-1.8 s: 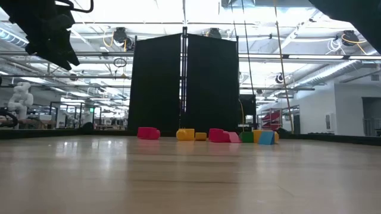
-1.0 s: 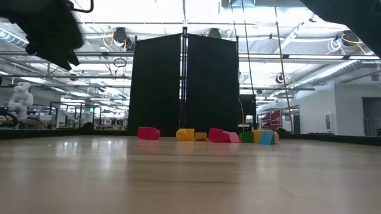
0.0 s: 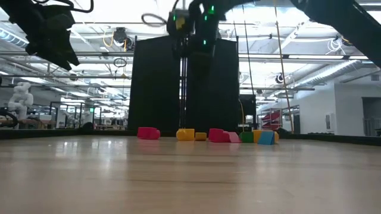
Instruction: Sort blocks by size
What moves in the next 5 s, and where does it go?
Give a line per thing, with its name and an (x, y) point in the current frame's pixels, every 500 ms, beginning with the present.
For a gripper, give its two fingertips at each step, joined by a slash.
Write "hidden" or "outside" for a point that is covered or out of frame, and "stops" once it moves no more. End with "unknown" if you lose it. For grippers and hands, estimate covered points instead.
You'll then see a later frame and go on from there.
small yellow block: (201, 137) (201, 137) (201, 137) (200, 136) (199, 136) (199, 136) (194, 134) (193, 137) stops
robot's right gripper: (196, 92)/(197, 91) (196, 114)/(195, 113) (200, 128)/(199, 126) (200, 128)/(200, 126) (205, 134)/(205, 131) (204, 133)/(204, 132) (209, 137)/(209, 136) (201, 123)/(201, 123) (181, 112)/(188, 112) (195, 140)/(200, 137) (194, 140)/(197, 138)

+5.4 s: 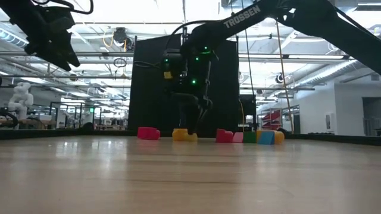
small yellow block: (190, 137) (180, 137) (180, 137) (182, 137) (189, 136) (192, 136) hidden hidden hidden hidden hidden
robot's right gripper: (192, 136)/(192, 136) (186, 125)/(187, 125) (194, 120)/(188, 116) (178, 124)/(172, 118) (188, 140)/(183, 135) (188, 139)/(188, 138) (101, 61)/(104, 64) outside outside outside (228, 73)/(236, 68)

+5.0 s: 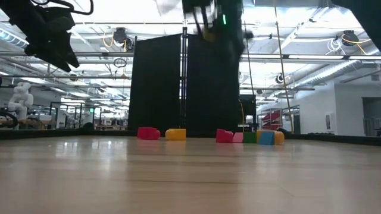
large red block: (224, 136) (223, 136) (221, 136) (220, 136) (218, 136) stops
small pink block: (237, 137) (237, 137) (237, 137) (237, 137) (236, 138) (212, 110) (177, 71) hidden hidden hidden hidden
robot's right gripper: (228, 73)/(236, 68) (229, 128)/(244, 126) (225, 128)/(241, 127) (233, 135)/(249, 133) (231, 142)/(240, 142) (224, 114)/(232, 115) (125, 9)/(131, 21) outside outside outside (197, 44)/(209, 44)

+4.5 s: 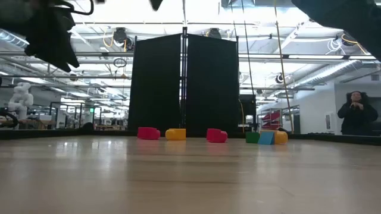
blue wedge block: (266, 138) (266, 138) (266, 138) (266, 138) (269, 138) (276, 139) (274, 139) (274, 139) (251, 132) (146, 29) hidden
robot's right gripper: outside (197, 44)/(209, 44) (240, 103)/(254, 96) (270, 129)/(289, 124) (244, 133)/(265, 135) (261, 135)/(284, 134) (262, 135)/(284, 135) (264, 145)/(284, 144) (257, 142)/(267, 142) (134, 39)/(142, 49) outside

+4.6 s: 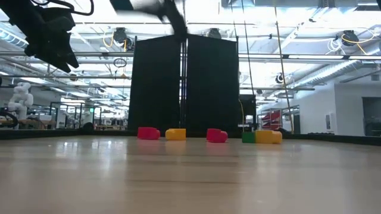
robot's right gripper: outside/(118, 12) outside outside outside (218, 33)/(228, 36) (254, 86)/(266, 87) (269, 125)/(280, 121) (258, 143)/(269, 140) (258, 142)/(263, 141) (250, 58)/(255, 61) outside

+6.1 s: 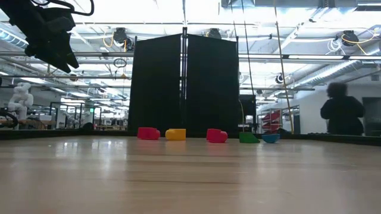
blue half-round block: (271, 138) (271, 138) (271, 138) (270, 138) (267, 138) (263, 136) (257, 121) (264, 81) hidden hidden hidden
robot's right gripper: outside (263, 65)/(289, 62) (256, 105)/(280, 103) (261, 124)/(284, 126) (256, 131)/(276, 136) (261, 140)/(274, 143) (248, 126)/(260, 128) (269, 76)/(285, 77) outside outside outside

